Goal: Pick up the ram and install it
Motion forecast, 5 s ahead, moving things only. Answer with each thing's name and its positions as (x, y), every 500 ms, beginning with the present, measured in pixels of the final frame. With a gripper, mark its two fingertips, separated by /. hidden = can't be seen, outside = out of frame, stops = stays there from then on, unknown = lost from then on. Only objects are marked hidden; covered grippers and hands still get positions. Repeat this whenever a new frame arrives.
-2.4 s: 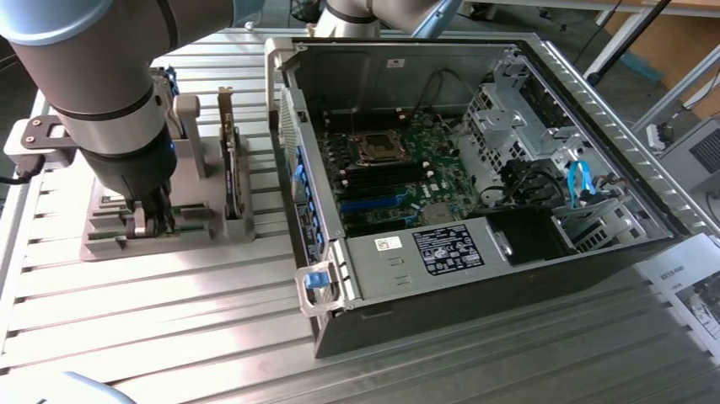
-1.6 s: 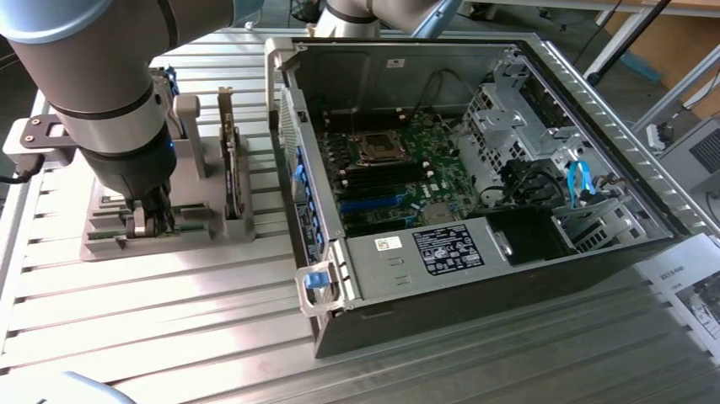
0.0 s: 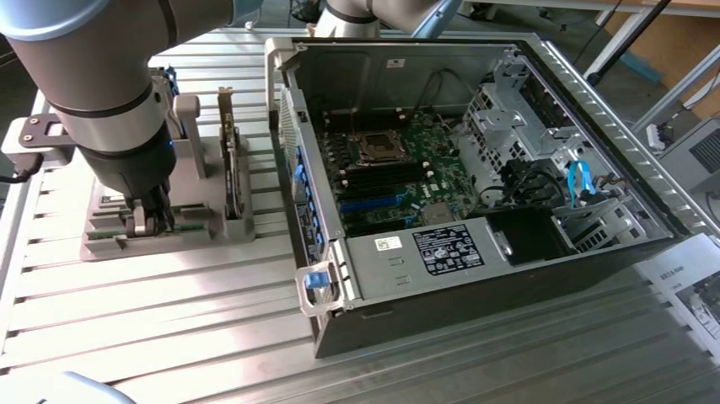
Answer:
green RAM stick: (146, 233) (145, 232) (144, 230) (143, 228) (142, 226) (140, 224) (139, 219) (137, 215) (135, 212) (132, 208) (130, 204)
gripper: (163, 230)/(163, 231) (162, 228)/(162, 229) (161, 226)/(161, 227) (160, 223)/(160, 225) (159, 221)/(159, 222) (158, 219)/(158, 220) (157, 215)/(156, 217) (155, 211)/(155, 213) (151, 203)/(151, 204) (150, 200)/(150, 201) (148, 196)/(148, 198)

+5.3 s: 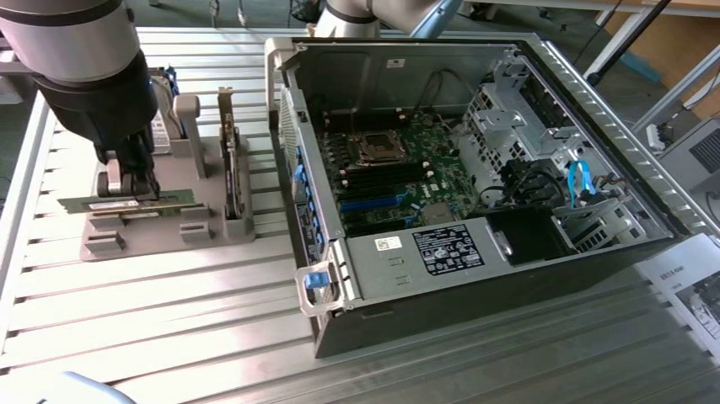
green RAM stick: (128, 202) (126, 199) (124, 195) (122, 192) (120, 189) (117, 184) (115, 180) (113, 177) (111, 174) (110, 172) (108, 169)
gripper: (148, 195)/(148, 197) (147, 194)/(147, 195) (146, 190)/(146, 192) (144, 187)/(144, 188) (142, 182)/(142, 184) (141, 178)/(141, 180) (139, 173)/(138, 175) (137, 169)/(136, 170) (135, 166)/(135, 167) stops

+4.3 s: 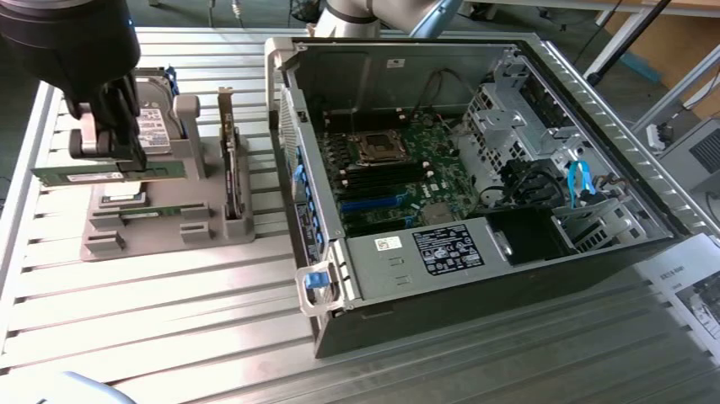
green RAM stick: (110, 173) (109, 170) (107, 167) (105, 164) (103, 161) (101, 157) (99, 154) (97, 151) (95, 148) (92, 144) (89, 140)
gripper: (135, 165)/(135, 166) (134, 162)/(134, 163) (132, 159)/(132, 160) (130, 154)/(130, 156) (129, 151)/(129, 153) (128, 148)/(128, 150) (126, 145)/(126, 146) (125, 142)/(125, 143) (123, 138)/(123, 139) (121, 133)/(121, 135) (120, 130)/(120, 131)

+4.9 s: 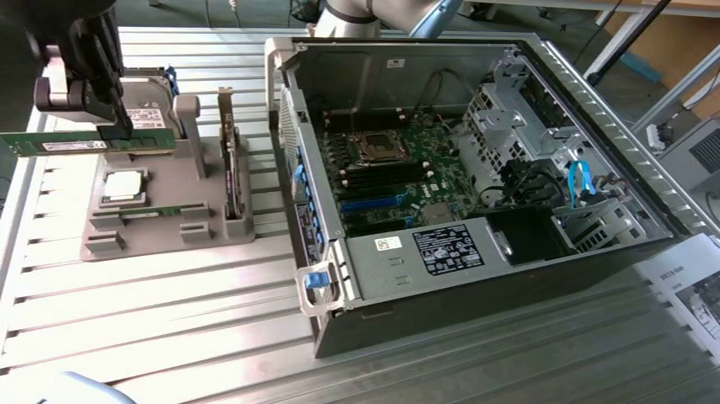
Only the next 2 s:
green RAM stick: (90, 141) (86, 136) (82, 130) stops
gripper: (120, 131)/(120, 132) (118, 125)/(118, 127) (115, 119)/(115, 120) stops

